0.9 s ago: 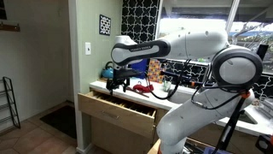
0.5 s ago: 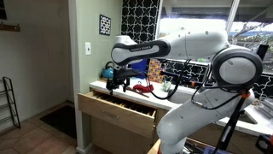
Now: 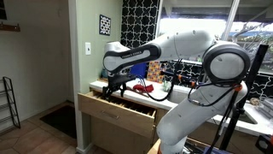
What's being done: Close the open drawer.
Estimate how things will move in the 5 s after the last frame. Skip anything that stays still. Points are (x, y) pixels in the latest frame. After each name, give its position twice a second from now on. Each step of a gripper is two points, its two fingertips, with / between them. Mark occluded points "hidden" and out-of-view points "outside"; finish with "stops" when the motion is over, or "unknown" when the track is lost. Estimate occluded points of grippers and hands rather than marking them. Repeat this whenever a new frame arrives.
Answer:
gripper: (122, 97)/(110, 101) (119, 97)/(108, 105) (121, 99)/(112, 107) (121, 100)/(112, 108) (122, 99)/(114, 107) (121, 102)/(115, 112) (119, 105)/(113, 115) (118, 105)/(112, 115) (115, 107)/(109, 116) stops

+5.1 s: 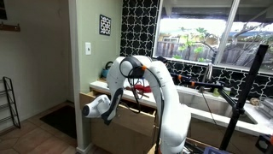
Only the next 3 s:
wooden drawer: (119, 111) (121, 109) (122, 107) stops
gripper: (116, 107)/(111, 116) (120, 104)/(116, 112) (124, 99)/(120, 107) (123, 95)/(118, 103) (124, 96)/(118, 102) (122, 99)/(115, 104) (120, 99)/(111, 103)

